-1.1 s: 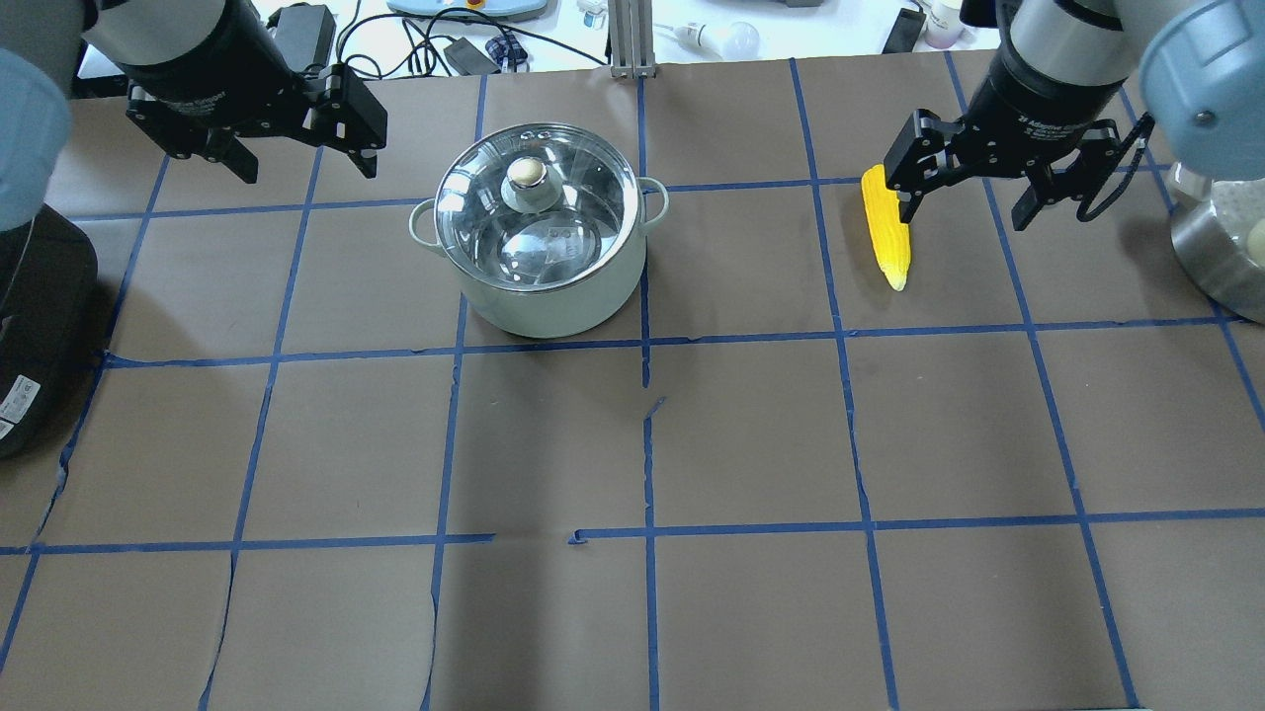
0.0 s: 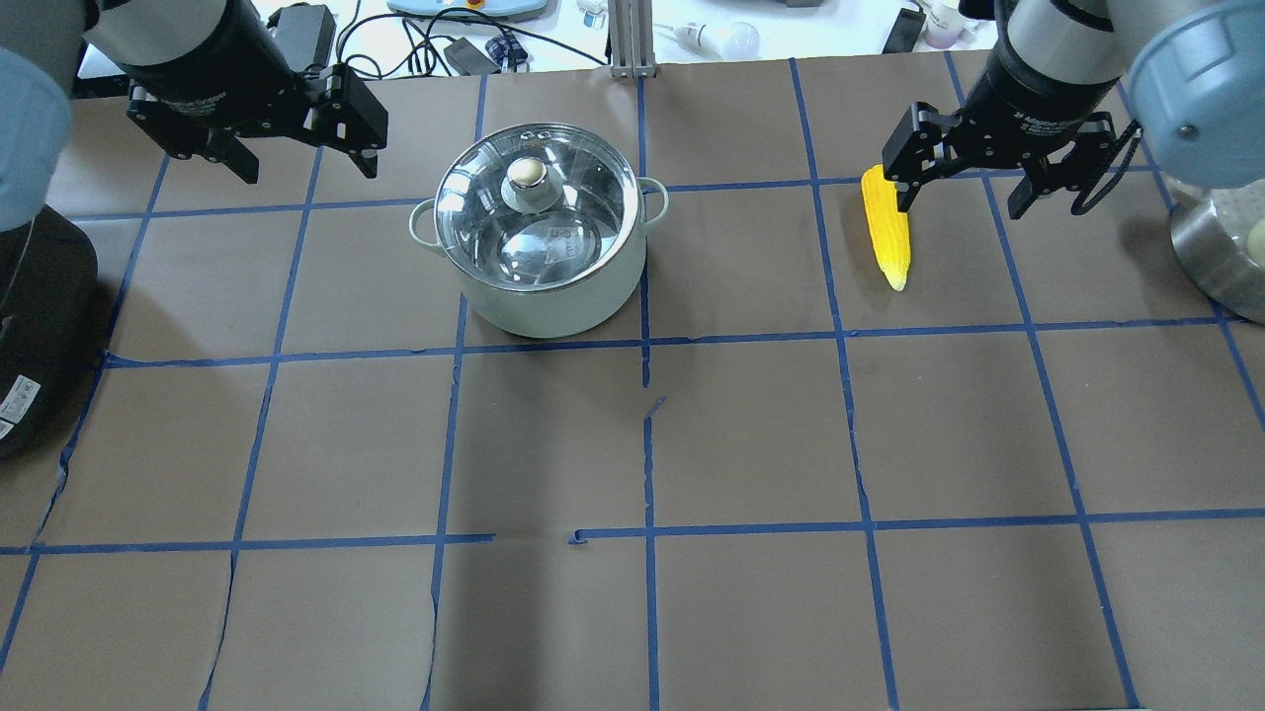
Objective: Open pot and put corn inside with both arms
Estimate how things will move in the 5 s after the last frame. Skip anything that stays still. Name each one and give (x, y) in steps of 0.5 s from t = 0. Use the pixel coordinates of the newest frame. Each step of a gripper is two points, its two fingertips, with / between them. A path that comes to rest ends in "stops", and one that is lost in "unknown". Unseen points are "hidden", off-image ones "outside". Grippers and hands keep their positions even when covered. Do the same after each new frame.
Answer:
glass pot lid: (538, 205) (538, 205) (538, 205) (538, 205) (538, 205) (538, 205) (538, 205) (538, 205) (539, 206) (494, 194) (397, 165)
robot's left gripper: (262, 175)/(370, 169) (262, 175)/(370, 169) (262, 175)/(370, 169) (280, 166)/(386, 152) (372, 128)/(468, 109) (448, 146)/(528, 130) (480, 166)/(554, 153) (491, 180)/(562, 169) (512, 187)/(560, 179) (507, 175)/(548, 167) (384, 138)/(429, 131)

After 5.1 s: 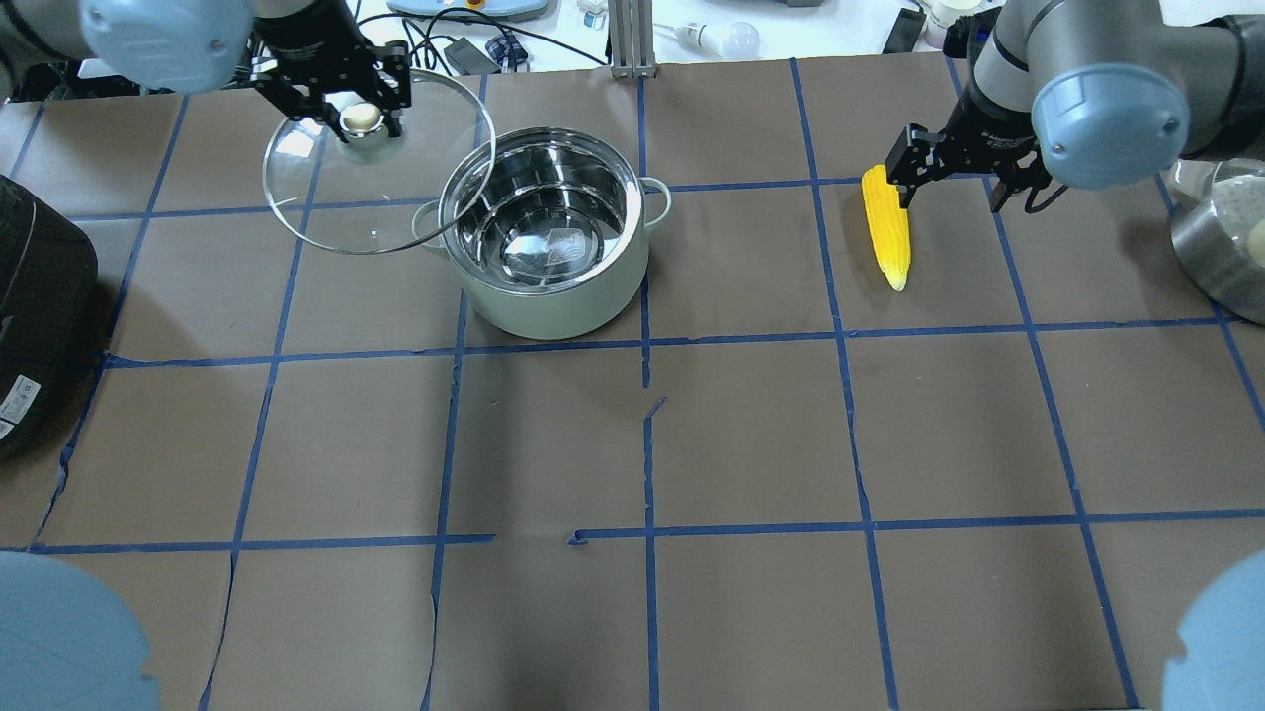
glass pot lid: (379, 160) (241, 211) (210, 274) (245, 310) (277, 319) (275, 325) stops
yellow corn cob: (888, 225) (888, 225) (890, 225) (893, 214) (897, 171) (774, 175) (633, 184) (574, 201) (554, 220) stops
robot's left gripper: (352, 137)/(397, 131) (199, 189)/(242, 185) (182, 266)/(221, 261) (217, 297)/(253, 293) (252, 306)/(288, 303) (246, 309)/(281, 306) (239, 315)/(273, 312) (231, 315)/(277, 310) (203, 295)/(267, 288) (180, 244)/(255, 232) (241, 184)/(324, 165)
robot's right gripper: (907, 201)/(991, 205) (883, 218)/(953, 221) (868, 226)/(934, 230) (876, 220)/(920, 223) (885, 162)/(917, 164) (756, 112)/(789, 116) (599, 155)/(627, 157) (543, 187)/(575, 189) (523, 170)/(599, 171) (649, 142)/(734, 138) (833, 163)/(927, 160)

